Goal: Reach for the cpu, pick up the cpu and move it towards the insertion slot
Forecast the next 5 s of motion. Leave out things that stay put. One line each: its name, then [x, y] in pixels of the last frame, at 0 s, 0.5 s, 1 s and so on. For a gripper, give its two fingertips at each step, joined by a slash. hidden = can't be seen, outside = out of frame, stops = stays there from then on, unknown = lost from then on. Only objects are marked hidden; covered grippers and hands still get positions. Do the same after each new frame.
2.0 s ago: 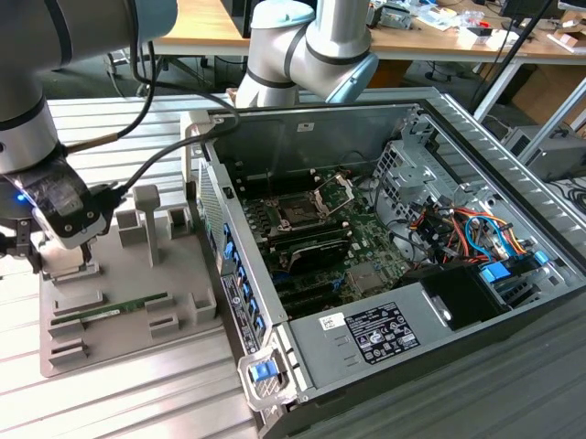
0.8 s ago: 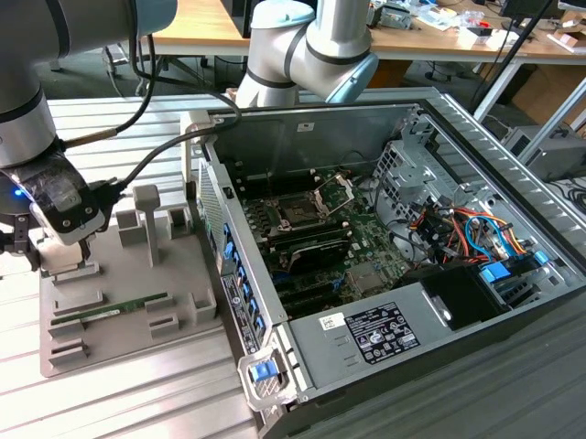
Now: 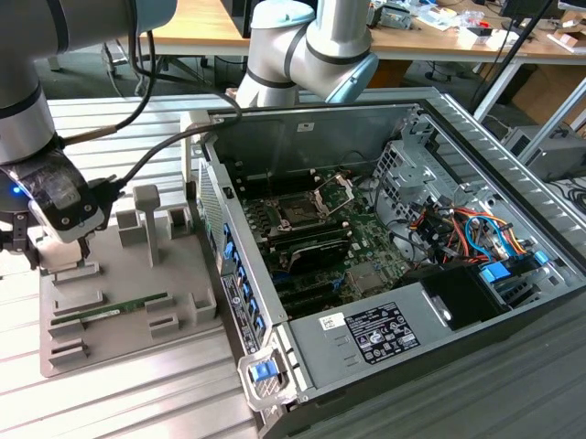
silver square CPU: [60, 253] [60, 252] [59, 251] [58, 250] [58, 249] [57, 248] [57, 247] [56, 246] stops
gripper: [80, 247]/[37, 257] [80, 246]/[37, 256] [79, 244]/[36, 254] [79, 243]/[35, 253] [78, 242]/[35, 252] [78, 241]/[34, 251] [77, 240]/[33, 250] [77, 238]/[32, 248] stops

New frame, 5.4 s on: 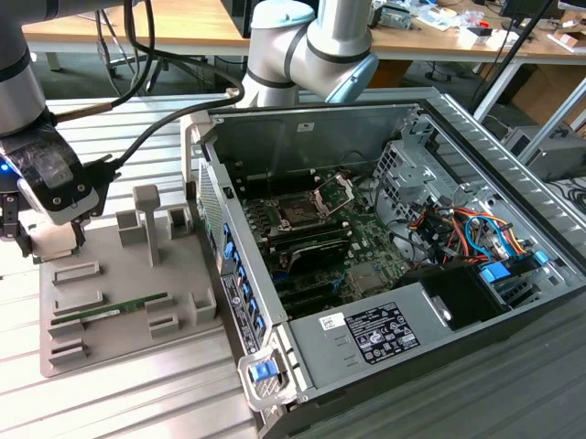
silver square CPU: [54, 241] [53, 240] [53, 239] [52, 238] [51, 237] [51, 236] [50, 235] stops
gripper: [75, 234]/[30, 244] [75, 234]/[30, 244] [75, 232]/[29, 242] [74, 231]/[28, 241] [74, 230]/[28, 240] [73, 229]/[27, 239] [73, 228]/[27, 238] [73, 227]/[26, 237] stops

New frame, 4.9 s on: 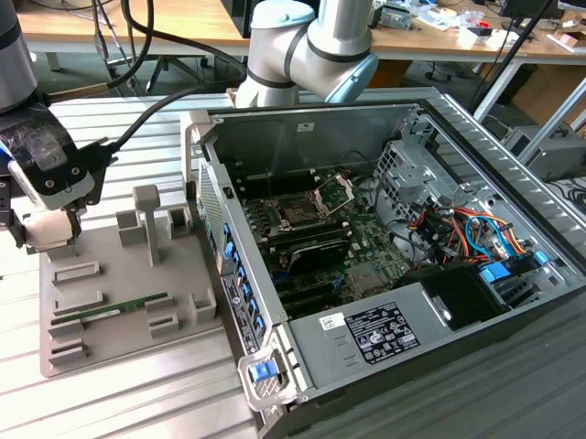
silver square CPU: [49, 230] [48, 229] [47, 228] [46, 226] [46, 225] [45, 224] [45, 223] [44, 222] [44, 221] [42, 219] [40, 214]
gripper: [72, 224]/[25, 234] [71, 223]/[24, 233] [71, 222]/[24, 232] [70, 221]/[23, 231] [70, 220]/[22, 230] [69, 218]/[21, 228] [69, 217]/[21, 227] [68, 216]/[20, 226] [68, 215]/[19, 225] [67, 214]/[19, 223] [66, 209]/[16, 219]

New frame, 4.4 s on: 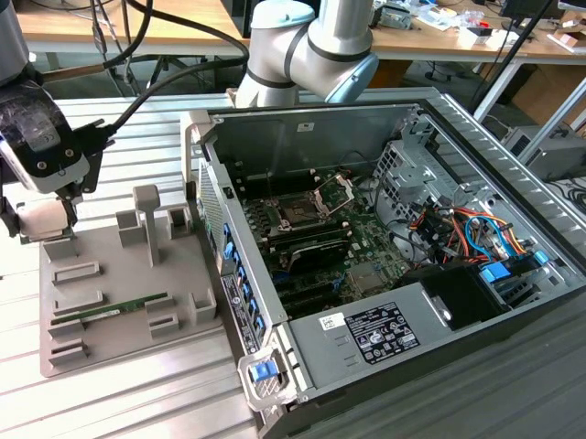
silver square CPU: [43, 219] [40, 215] [39, 212] [38, 210] [38, 209] [37, 207] [36, 205] [35, 203] [34, 201] [33, 199] [32, 197]
gripper: [68, 214]/[19, 224] [66, 210]/[17, 220] [65, 207]/[15, 216] [64, 205]/[14, 215] [64, 204]/[13, 213] [63, 202]/[12, 212] [62, 200]/[11, 210] [62, 198]/[10, 207] [60, 195]/[8, 205] stops

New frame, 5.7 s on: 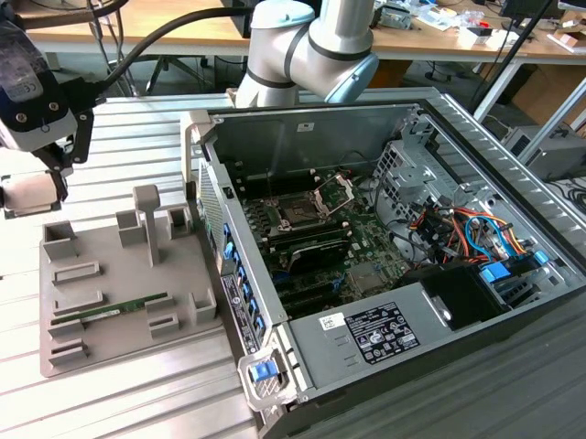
silver square CPU: [30, 194] [29, 192] [28, 189] [27, 187] [26, 185] [25, 183] [24, 181] [23, 178] [22, 176] [21, 174] [20, 171]
gripper: [58, 189]/[5, 198] [57, 187]/[4, 196] [57, 185]/[3, 194] [56, 183]/[2, 192] [55, 181]/[0, 190] [54, 179]/outside [53, 176]/outside [52, 174]/outside [51, 171]/outside [51, 169]/outside [50, 167]/outside

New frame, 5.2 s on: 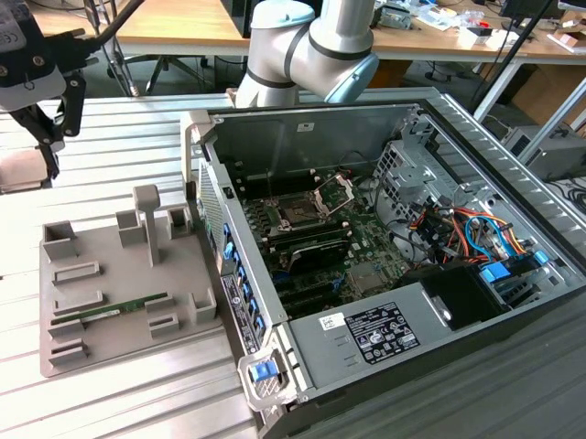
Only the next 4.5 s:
silver square CPU: [19, 170] [18, 168] [16, 163] [14, 159] [13, 155] [11, 151] stops
gripper: [49, 166]/outside [49, 164]/outside [47, 160]/outside [45, 155]/outside [44, 151]/outside [42, 147]/outside [42, 145]/outside [42, 145]/outside stops

